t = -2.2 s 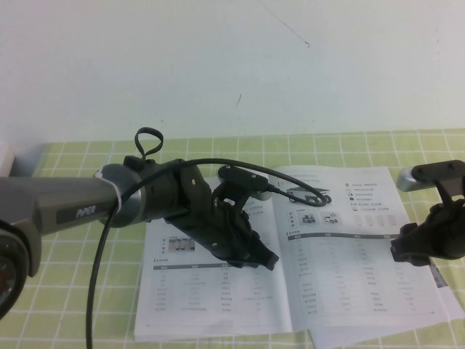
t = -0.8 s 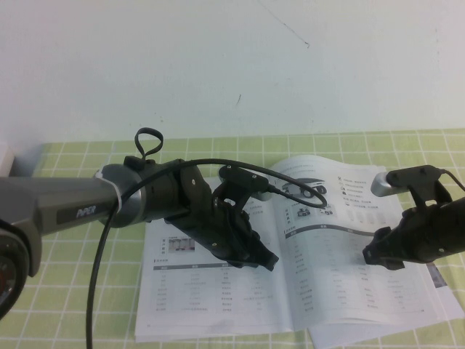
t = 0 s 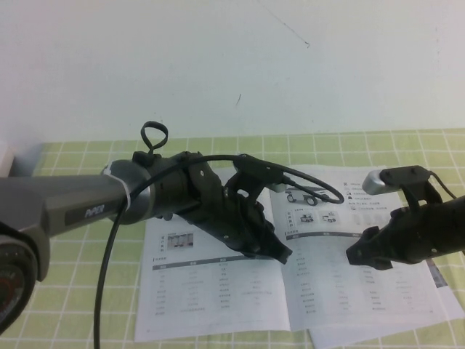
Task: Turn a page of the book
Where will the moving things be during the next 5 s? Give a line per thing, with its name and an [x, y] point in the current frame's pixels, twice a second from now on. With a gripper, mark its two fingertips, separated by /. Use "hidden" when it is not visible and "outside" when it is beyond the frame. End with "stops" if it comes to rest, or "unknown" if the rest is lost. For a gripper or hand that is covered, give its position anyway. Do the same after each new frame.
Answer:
robot's left gripper: [282, 248]/[282, 248] [251, 233]/[251, 233] [246, 238]/[246, 238] [248, 239]/[248, 239] [250, 248]/[250, 248] stops
robot's right gripper: [351, 256]/[371, 251] [424, 240]/[424, 239] [426, 269]/[435, 266] [398, 258]/[428, 254] [394, 259]/[424, 255] [391, 256]/[419, 252] [393, 259]/[419, 254] [394, 264]/[422, 258] [391, 266]/[418, 261] [394, 262]/[411, 259] [392, 260]/[400, 259]

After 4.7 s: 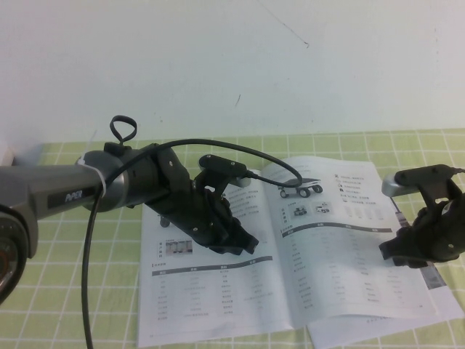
open white booklet: [280, 251] [275, 248] [277, 248] [283, 250] [287, 252] stops
robot's right gripper: [394, 262]/[410, 259] [381, 258]/[387, 258] [353, 254]/[359, 253] [346, 247]/[351, 246] [426, 263]/[426, 263] [399, 250]/[423, 243] [400, 257]/[423, 249] [399, 247]/[421, 239] [399, 245]/[418, 239] [396, 241]/[415, 236] [396, 236]/[408, 233]

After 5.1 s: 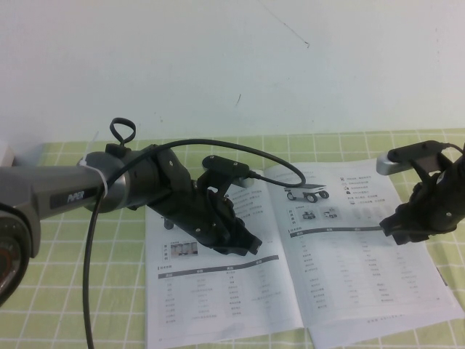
robot's left gripper: [256, 249]/[256, 249] [256, 249]/[256, 249] [256, 249]/[256, 249] [256, 249]/[256, 249] [256, 249]/[256, 249] [256, 250]/[256, 250] [256, 250]/[256, 250] [257, 248]/[257, 248] [295, 232]/[295, 232] [366, 269]/[366, 269] [333, 304]/[333, 304]
robot's right gripper: [397, 237]/[410, 234] [392, 240]/[418, 233] [390, 240]/[416, 234] [392, 242]/[413, 237] [390, 253]/[415, 246] [387, 248]/[397, 246] [356, 244]/[365, 243] [342, 242]/[349, 241] [340, 249]/[345, 248] stops

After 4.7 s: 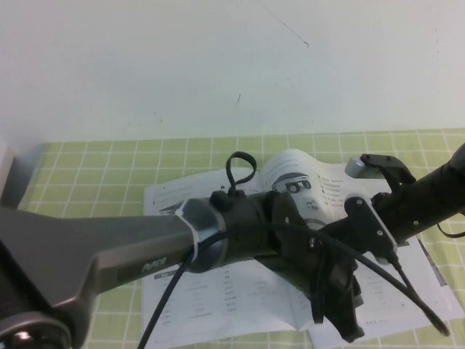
open white booklet: [286, 249] [283, 244] [281, 239] [280, 238] [280, 238] [280, 238] [280, 238] [281, 236] [281, 227] [281, 218] [281, 211]
robot's left gripper: [369, 300]/[369, 300] [330, 302]/[330, 302] [326, 310]/[326, 310] [326, 310]/[326, 310] [326, 310]/[326, 310] [326, 310]/[326, 310] [326, 310]/[326, 310] [327, 310]/[327, 310] [326, 309]/[326, 309] [297, 274]/[297, 274] [254, 251]/[254, 251]
robot's right gripper: [340, 249]/[345, 248] [339, 250]/[345, 250] [346, 244]/[349, 243] [388, 248]/[388, 248] [389, 252]/[389, 252] [393, 250]/[393, 250] [393, 250]/[393, 250] [391, 252]/[391, 252] [390, 252]/[390, 252] stops

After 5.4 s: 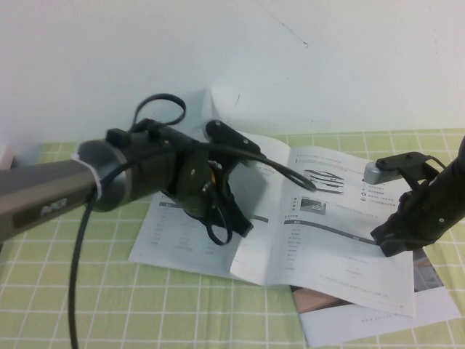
open white booklet: [279, 209] [292, 220] [313, 227] [313, 236] [308, 245] [304, 250] stops
robot's left gripper: [226, 210]/[226, 210] [164, 152]/[164, 152] [173, 142]/[173, 142] [179, 141]/[179, 141] [182, 143]/[182, 143] [155, 115]/[155, 115] [71, 168]/[71, 168] [65, 256]/[65, 256] [63, 294]/[63, 294] [60, 301]/[60, 301] [60, 302]/[60, 302]
robot's right gripper: [387, 254]/[387, 254] [407, 254]/[407, 254] [405, 218]/[405, 218] [317, 210]/[317, 210] [296, 251]/[296, 251] [303, 181]/[303, 181] [403, 168]/[403, 168] [444, 209]/[444, 209] [439, 223]/[439, 223] outside outside

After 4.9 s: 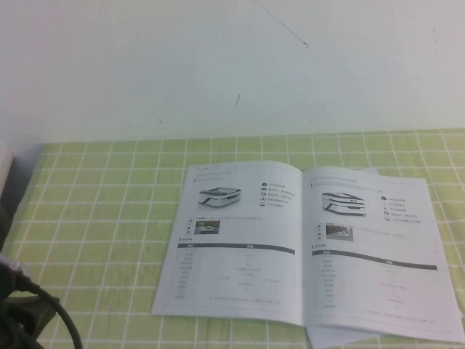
robot's left gripper: [60, 302]/[60, 302] [60, 302]/[60, 302] [60, 302]/[60, 302] [60, 302]/[60, 302] [40, 324]/[40, 324] outside stops

